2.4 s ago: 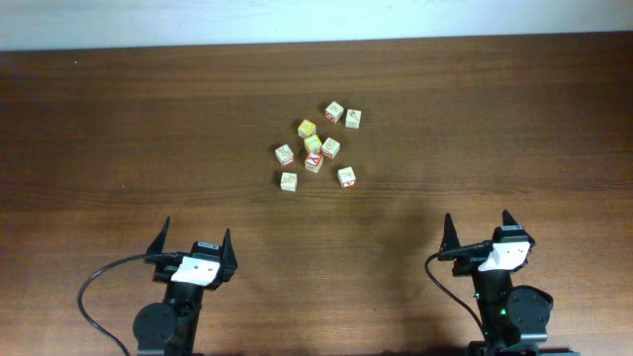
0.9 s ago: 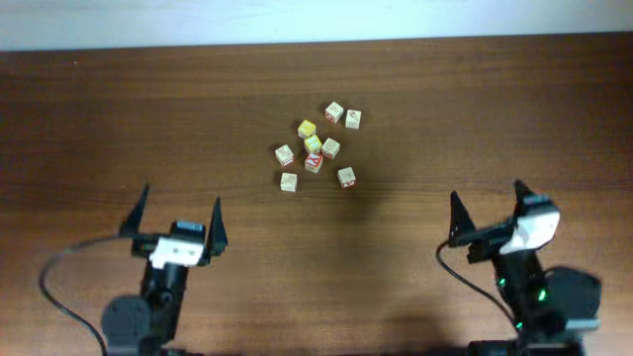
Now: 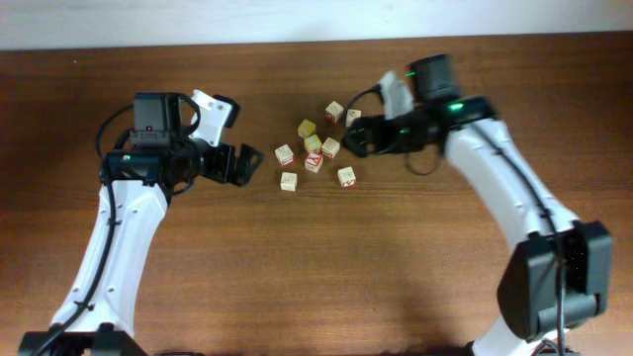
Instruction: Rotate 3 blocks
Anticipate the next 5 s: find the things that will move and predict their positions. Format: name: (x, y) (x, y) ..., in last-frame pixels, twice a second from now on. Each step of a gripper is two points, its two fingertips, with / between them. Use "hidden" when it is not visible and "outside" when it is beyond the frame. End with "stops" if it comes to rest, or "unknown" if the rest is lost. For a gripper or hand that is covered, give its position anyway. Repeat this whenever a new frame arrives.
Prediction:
wooden block with red side: (346, 177) (347, 177) (351, 185) (364, 220) stops
wooden block with engraved picture: (330, 148) (330, 148) (330, 148) (330, 148) (330, 148) (333, 152) (338, 203) (340, 224) (341, 225) (341, 225) (354, 229)
red letter Y block: (314, 162) (314, 162) (314, 162) (314, 162) (314, 162) (314, 162) hidden hidden hidden (321, 206) (328, 225)
left gripper: (261, 153)/(248, 181) (218, 126)/(225, 160) stops
right gripper: (346, 150)/(345, 133) (334, 179)/(360, 177) (339, 186)/(363, 184) (350, 212)/(380, 211) (318, 142)/(344, 144) (324, 151)/(345, 157) (326, 197)/(351, 197) (323, 211)/(349, 210) (317, 205)/(341, 204) (311, 198)/(333, 198) (315, 222)/(342, 221)

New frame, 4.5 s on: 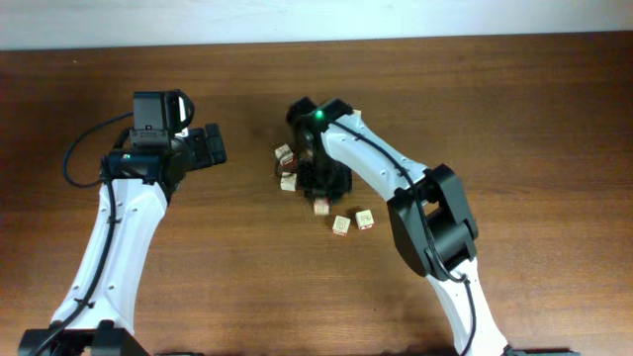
wooden block with red side: (364, 220) (368, 220) (372, 220) hidden hidden hidden (365, 215) (363, 218) (359, 221) (350, 231) (345, 236)
wooden block with engraved picture: (341, 225) (354, 229) (358, 229) (357, 230) (344, 227) (330, 225) stops
red letter Y block: (321, 206) (328, 225) (330, 225) (330, 225) (328, 225) (315, 225) stops
right gripper: (311, 198)/(333, 198) (315, 222)/(342, 221) (367, 178)/(411, 184) (348, 228)/(380, 233) (342, 227)/(364, 229) (344, 222)/(360, 224) (370, 202)/(387, 205) (380, 202)/(395, 205) (378, 209)/(390, 213) (362, 223)/(373, 227) (342, 236)/(353, 240)

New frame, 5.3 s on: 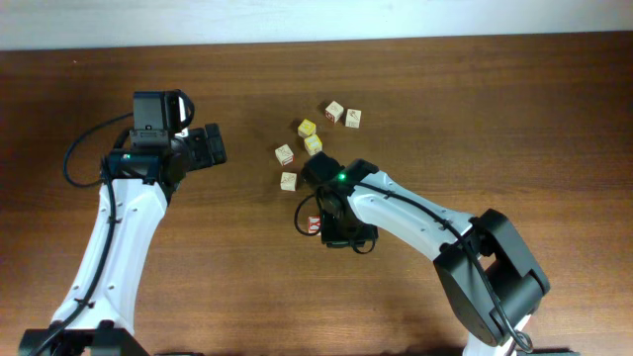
wooden block with red side: hidden (348, 221) (343, 222) (337, 224) stops
left gripper: (218, 126)/(225, 160) (218, 126)/(225, 160) (218, 126)/(225, 160) (218, 126)/(225, 160) (221, 125)/(229, 160) (222, 123)/(231, 158) (220, 127)/(228, 162) (218, 136)/(225, 169) (247, 170)/(250, 192) (297, 214)/(294, 220) (302, 216)/(299, 222)
right gripper: (327, 242)/(339, 244) (345, 214)/(356, 216) (345, 215)/(354, 217) (340, 222)/(349, 224) (345, 200)/(352, 204) (331, 200)/(339, 203) (332, 201)/(340, 205) (354, 184)/(360, 190) (364, 191)/(367, 198) (356, 217)/(359, 223) (353, 218)/(356, 224)

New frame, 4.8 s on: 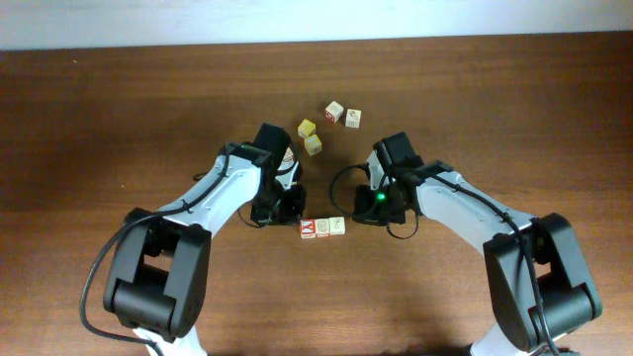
wooden block with red side: (337, 225) (338, 226) (338, 226) (338, 226) (332, 224) (322, 220) (315, 218) (310, 217) (305, 216) stops
wooden block with engraved picture: (322, 227) (323, 227) (323, 227) (323, 227) (318, 226) (310, 224) (305, 223) stops
left gripper: (301, 216)/(298, 222) (304, 218)/(301, 223) (304, 218)/(301, 223) (304, 218)/(301, 223) (299, 218)/(296, 223) (294, 218)/(290, 223) (281, 199)/(279, 210) (266, 169)/(265, 187) (250, 139)/(252, 164) (213, 71)/(224, 113) (214, 70)/(226, 113)
right gripper: (355, 217)/(358, 222) (350, 220)/(353, 225) (349, 221)/(353, 227) (348, 222)/(352, 228) (341, 221)/(345, 228) (330, 218)/(334, 226) (319, 213)/(324, 222) (310, 207)/(315, 217) (301, 201)/(307, 213) (390, 166)/(422, 186) (436, 196)/(496, 190)

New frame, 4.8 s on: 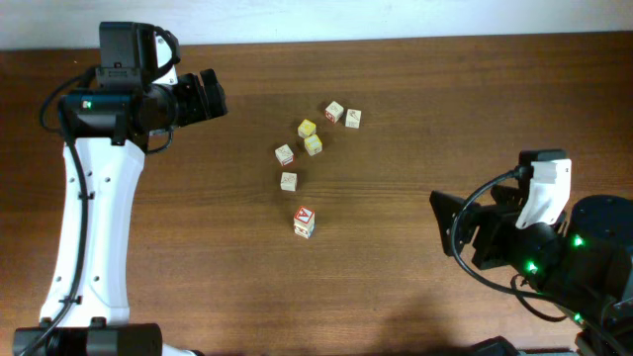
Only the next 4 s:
left gripper: (214, 70)/(226, 113) (214, 70)/(226, 113) (214, 70)/(226, 113) (211, 71)/(223, 114) (162, 139)/(210, 154) (137, 208)/(204, 206) (141, 223)/(205, 223) stops
right gripper: (433, 193)/(494, 186) (440, 200)/(499, 195) (446, 208)/(504, 204) (450, 213)/(506, 210) stops

